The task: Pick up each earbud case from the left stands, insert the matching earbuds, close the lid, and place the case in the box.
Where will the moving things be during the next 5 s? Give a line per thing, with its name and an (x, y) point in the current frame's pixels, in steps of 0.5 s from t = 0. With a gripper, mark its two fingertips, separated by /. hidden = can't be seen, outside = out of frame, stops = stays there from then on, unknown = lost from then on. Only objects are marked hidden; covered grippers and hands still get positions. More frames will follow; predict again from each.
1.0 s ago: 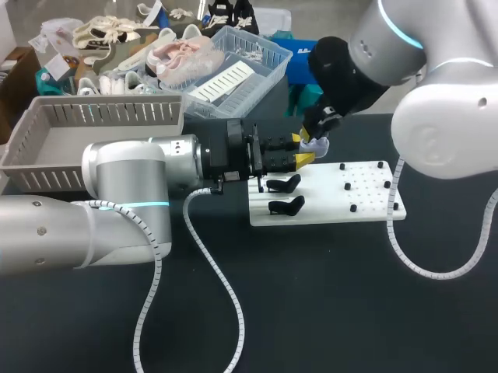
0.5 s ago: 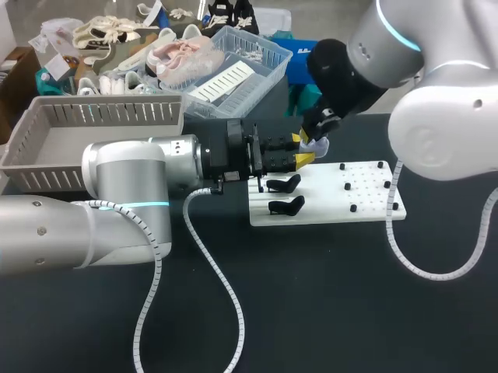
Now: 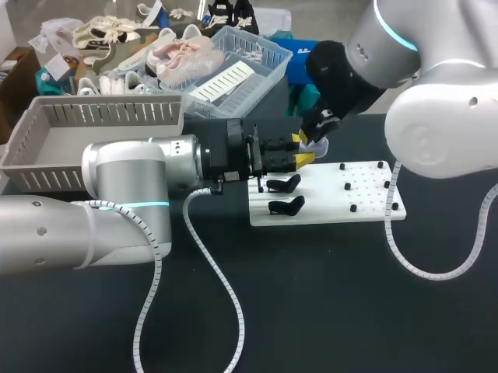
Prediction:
lavender earbud case: (314, 143) (314, 143) (314, 143) (314, 143) (314, 143) (314, 144) (314, 145) (314, 146) (305, 143) (267, 136) (215, 128)
robot's left gripper: (311, 144)/(313, 155) (312, 144)/(314, 155) (312, 144)/(314, 155) (312, 144)/(314, 155) (312, 144)/(314, 155) (312, 145)/(314, 156) (311, 145)/(314, 156) (312, 144)/(314, 156) (307, 142)/(310, 153) (272, 130)/(275, 141) (214, 122)/(219, 132)
robot's right gripper: (307, 140)/(313, 138) (301, 139)/(318, 133) (315, 113)/(333, 108) (314, 105)/(333, 101) (311, 112)/(330, 108) (314, 123)/(332, 120) (316, 129)/(334, 125) (322, 121)/(340, 118) (348, 140)/(369, 138) (361, 155)/(382, 154) (366, 160)/(388, 160)

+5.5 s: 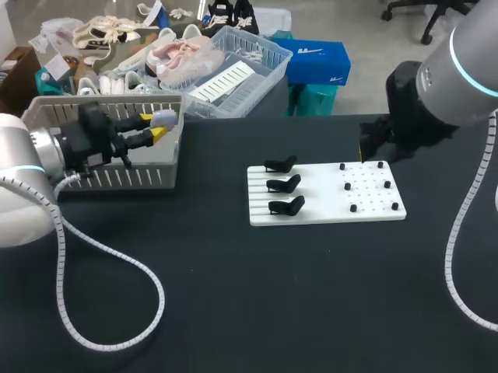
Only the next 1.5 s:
lavender earbud case: (163, 120) (133, 119) (137, 110) (158, 151)
robot's left gripper: (160, 121)/(165, 129) (129, 120)/(135, 128) (132, 111)/(138, 119) (135, 106)/(151, 127)
robot's right gripper: (366, 159)/(388, 159) (366, 162)/(390, 164) (364, 166)/(388, 168) (365, 168)/(389, 171)

